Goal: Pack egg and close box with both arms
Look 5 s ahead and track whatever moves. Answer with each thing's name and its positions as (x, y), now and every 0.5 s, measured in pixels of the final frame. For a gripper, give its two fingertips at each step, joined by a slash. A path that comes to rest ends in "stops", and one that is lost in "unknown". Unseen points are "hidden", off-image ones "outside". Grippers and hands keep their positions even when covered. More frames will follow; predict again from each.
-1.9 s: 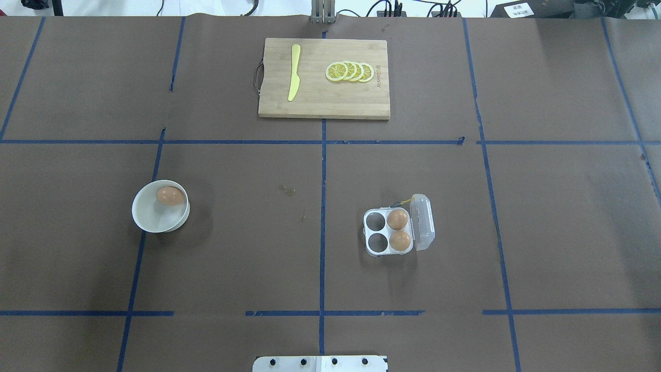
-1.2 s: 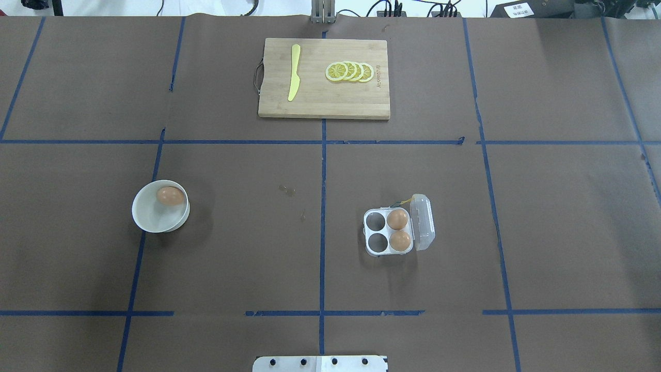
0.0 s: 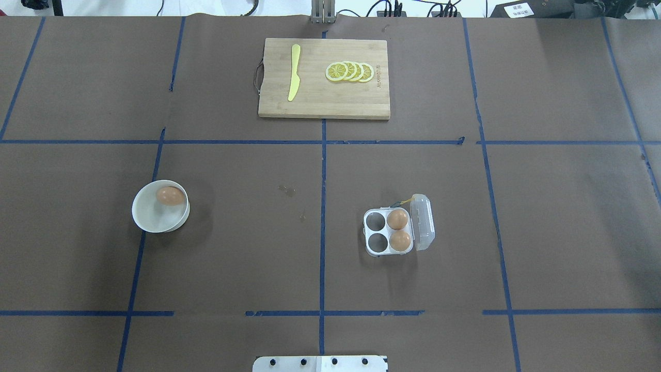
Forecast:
robot's left gripper: outside outside (19, 123)/(46, 140) (88, 157)/(117, 158) (127, 182)/(149, 175) (145, 194)/(164, 186) (148, 197)/(170, 190) (151, 198)/(174, 193) (159, 199)/(183, 196) stops

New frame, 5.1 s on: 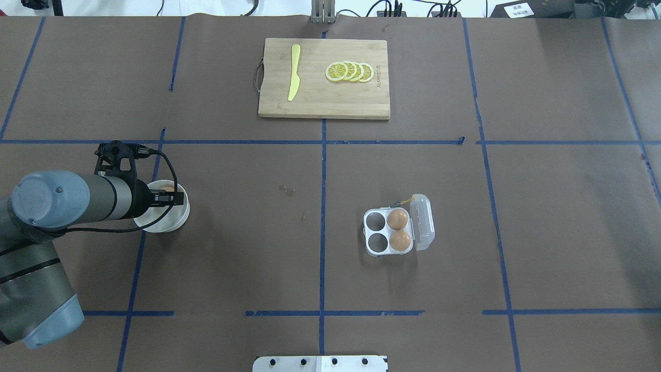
robot's left gripper: (155, 198)/(180, 199) (154, 200)/(180, 201) (154, 201)/(180, 201) (158, 200)/(179, 200) (157, 199)/(181, 200) (156, 202)/(182, 203) (157, 200)/(177, 196) (150, 190)/(169, 180) stops

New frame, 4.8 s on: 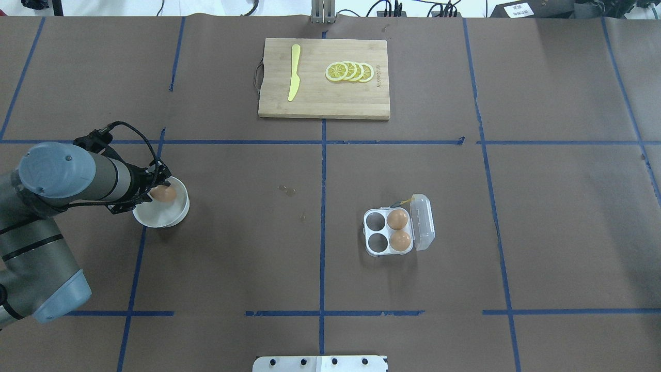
brown egg: (163, 192) (163, 192) (165, 192) (166, 186) (179, 155) (234, 126) (295, 133) (350, 175) (371, 196) (374, 215) (376, 232)
robot's left gripper: (150, 198)/(167, 183) (154, 197)/(170, 183) (156, 196)/(171, 183) (159, 194)/(175, 181) (164, 159)/(181, 148) (227, 115)/(247, 117) (292, 131)/(309, 142) (352, 167)/(364, 188) (370, 185)/(378, 207) (374, 210)/(380, 231) (376, 222)/(382, 243)

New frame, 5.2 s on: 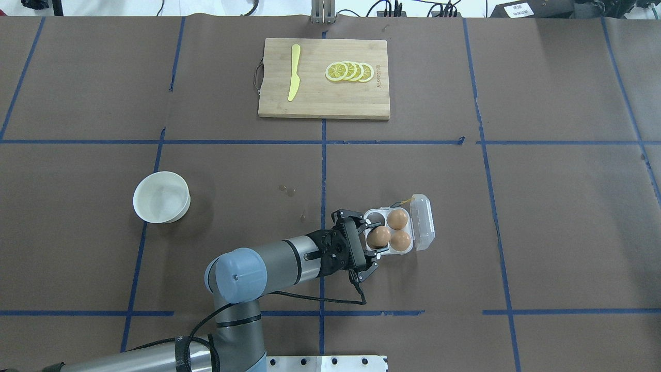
robot's left gripper: (378, 226)/(385, 247) (385, 226)/(391, 247) (386, 226)/(393, 247) (384, 227)/(391, 250) (381, 224)/(391, 254) (380, 213)/(392, 247) (337, 183)/(355, 224) (238, 123)/(262, 156) (90, 72)/(124, 97) outside/(1, 91) outside

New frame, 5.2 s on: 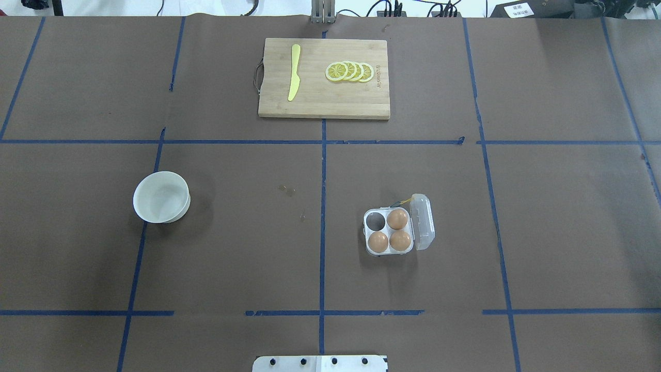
robot's right gripper: outside outside (605, 172)/(639, 176) (483, 193)/(518, 197) (408, 212)/(443, 217) (394, 214)/(429, 219) (413, 204)/(449, 211) (505, 187)/(544, 188) outside outside outside

